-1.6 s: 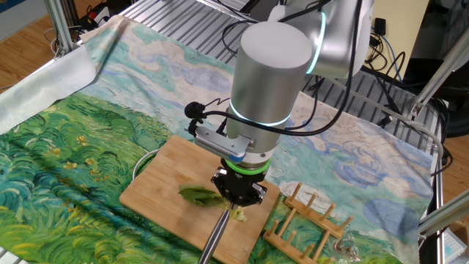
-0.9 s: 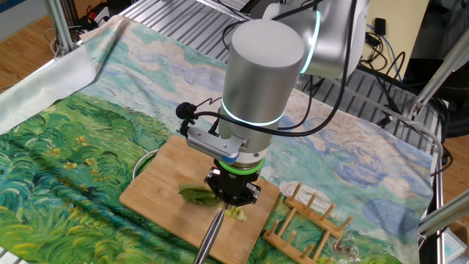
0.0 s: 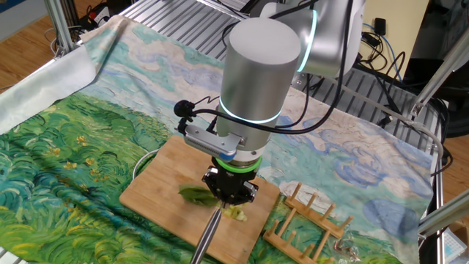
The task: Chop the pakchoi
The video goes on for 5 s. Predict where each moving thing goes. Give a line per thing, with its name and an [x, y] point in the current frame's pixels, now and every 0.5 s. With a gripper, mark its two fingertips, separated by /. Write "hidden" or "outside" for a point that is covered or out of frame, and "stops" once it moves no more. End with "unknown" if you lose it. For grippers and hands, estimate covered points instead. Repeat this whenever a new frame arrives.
gripper: [226, 205]/[226, 205] [224, 209]/[223, 208] [223, 211]/[223, 210] [224, 210]/[224, 209] [224, 212]/[224, 212] [225, 210]/[225, 210] [224, 213]/[223, 213] [225, 213]/[225, 213] [225, 216]/[224, 216] [226, 214]/[226, 214] [229, 211]/[229, 211]

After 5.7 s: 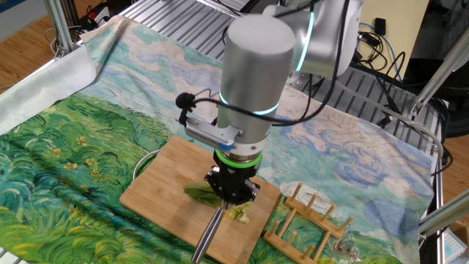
steel knife: [221, 210] [220, 208] [219, 207] [218, 205] [216, 206] [215, 207] [214, 207] [213, 206] stops
gripper: [230, 206]/[229, 206] [230, 204]/[229, 204] [229, 200]/[228, 200] [225, 201]/[224, 201] [222, 202]/[222, 202] [222, 202]/[222, 202] [223, 202]/[222, 202] [222, 203]/[222, 203] [220, 199]/[219, 199] stops

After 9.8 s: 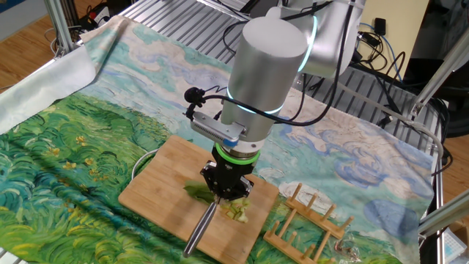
steel knife: [214, 204] [213, 204] [211, 202] [206, 200] [201, 199] [199, 197] [200, 200] [201, 200] [201, 200] [201, 201] [198, 205]
gripper: [221, 201]/[220, 201] [221, 200]/[220, 200] [220, 199]/[220, 199] [215, 196]/[215, 196] [209, 194]/[209, 193] [207, 193]/[207, 193] [208, 195]/[207, 195] [207, 200]/[207, 200] [208, 200]/[207, 200] [209, 197]/[209, 197] [206, 202]/[206, 202]

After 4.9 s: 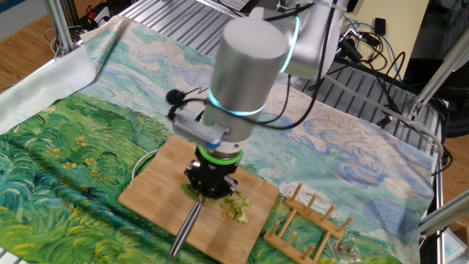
steel knife: [199, 204] [197, 208] [198, 208] [199, 206] [201, 205] [204, 208] [206, 207] [204, 202] [197, 198] [191, 195] [190, 198]
gripper: [206, 201]/[206, 201] [206, 202]/[205, 202] [207, 200]/[207, 200] [210, 200]/[209, 199] [210, 199]/[210, 199] [215, 203]/[215, 203] [216, 200]/[215, 199] [212, 193]/[211, 193] [201, 190]/[200, 190] [200, 189]/[199, 189] [198, 196]/[197, 195]

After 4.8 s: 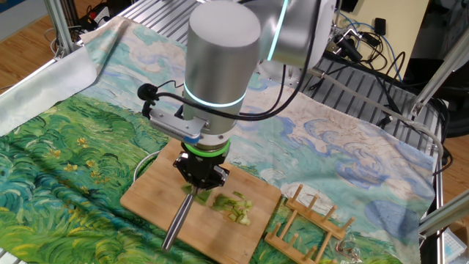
steel knife: [191, 196] [189, 202] [189, 202] [190, 202] [191, 202] [190, 207] [190, 209] [196, 202] [197, 198] [196, 196] [194, 194]
gripper: [199, 191]/[198, 191] [198, 198]/[197, 198] [198, 197]/[197, 197] [200, 194]/[200, 194] [200, 199]/[199, 198] [197, 206]/[197, 205] [200, 201]/[200, 201] [204, 195]/[204, 195] [207, 193]/[206, 193] [205, 192]/[205, 192] [202, 191]/[202, 191]

